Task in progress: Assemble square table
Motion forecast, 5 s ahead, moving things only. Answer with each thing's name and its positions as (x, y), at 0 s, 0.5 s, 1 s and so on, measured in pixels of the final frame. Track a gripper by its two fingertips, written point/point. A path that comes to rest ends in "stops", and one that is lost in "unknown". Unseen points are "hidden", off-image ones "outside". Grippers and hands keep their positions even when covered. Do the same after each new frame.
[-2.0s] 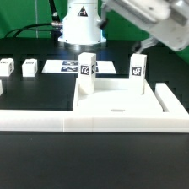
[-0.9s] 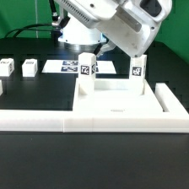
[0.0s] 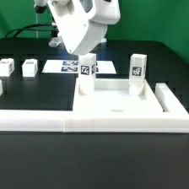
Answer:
gripper: (50, 42)/(39, 15) (25, 25)/(31, 2) (11, 30)/(25, 14) (0, 25)/(26, 19) (5, 32)/(34, 33) (12, 37)/(40, 38) (21, 51)/(47, 50) (17, 60)/(44, 58) (19, 63)/(44, 61) (21, 68)/(45, 66) (25, 68)/(42, 67)

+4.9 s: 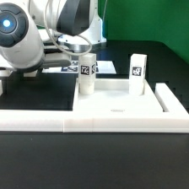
white table leg with markers: (31, 67) (33, 65) (34, 62) (38, 46) (43, 20) (66, 18) (86, 18) (103, 25) (139, 47) (149, 58) (153, 68)
gripper: (22, 68)/(45, 67) (28, 68)/(39, 67) (28, 68)/(39, 67) (28, 46)/(40, 45) (36, 19)/(49, 18) (42, 16)/(56, 15) (86, 5)/(102, 5) (89, 8)/(106, 8) (139, 39)/(155, 37) (138, 40)/(155, 39) (150, 60)/(166, 61)

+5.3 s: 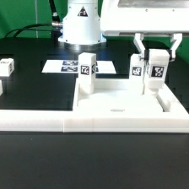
white table leg with markers: (156, 74) (154, 71) (149, 80) (154, 81) (151, 77) (154, 80) (152, 85) (150, 89) stops
gripper: (149, 60)/(165, 60) (146, 57)/(162, 57) (141, 66)/(158, 67) (147, 67)/(163, 67) (142, 63)/(158, 63) (147, 66)/(162, 66) (146, 75)/(162, 75) (142, 76)/(157, 77) (132, 76)/(167, 78) (132, 76)/(167, 78) (127, 75)/(163, 77)

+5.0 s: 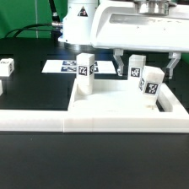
white table leg with markers: (150, 89) (149, 89) (147, 88) (146, 88) (146, 89) (157, 89) (159, 89) (161, 89) stops
white square tabletop with attached legs: (112, 98) (112, 98) (112, 98) (112, 98) (114, 98) (123, 99) (125, 99) (127, 99) stops
gripper: (127, 75)/(163, 77) (126, 73)/(163, 75) (128, 75)/(165, 77) (138, 75)/(155, 77) (135, 75)/(151, 79) (146, 75)/(155, 81) (153, 74)/(158, 80) (153, 72)/(175, 85) (148, 75)/(179, 85) (143, 79)/(181, 82) (146, 81)/(183, 82)

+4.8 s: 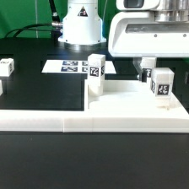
gripper: (147, 81)/(185, 82) (151, 81)/(178, 82) (154, 81)/(170, 84) (161, 82)/(166, 85) (159, 81)/(169, 87) (146, 81)/(176, 84) (145, 85)/(182, 86) (149, 88)/(173, 89) (153, 87)/(167, 90) (158, 85)/(160, 91) (158, 83)/(159, 94)

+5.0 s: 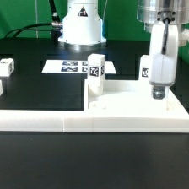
gripper: (158, 83)/(159, 94) (150, 82)/(169, 93) (145, 84)/(177, 92) (145, 84)/(175, 88) (153, 84)/(166, 88) (158, 83)/(163, 90) (166, 84)/(163, 90) (166, 82)/(163, 92) (158, 76)/(169, 92) (152, 78)/(175, 92) (157, 85)/outside

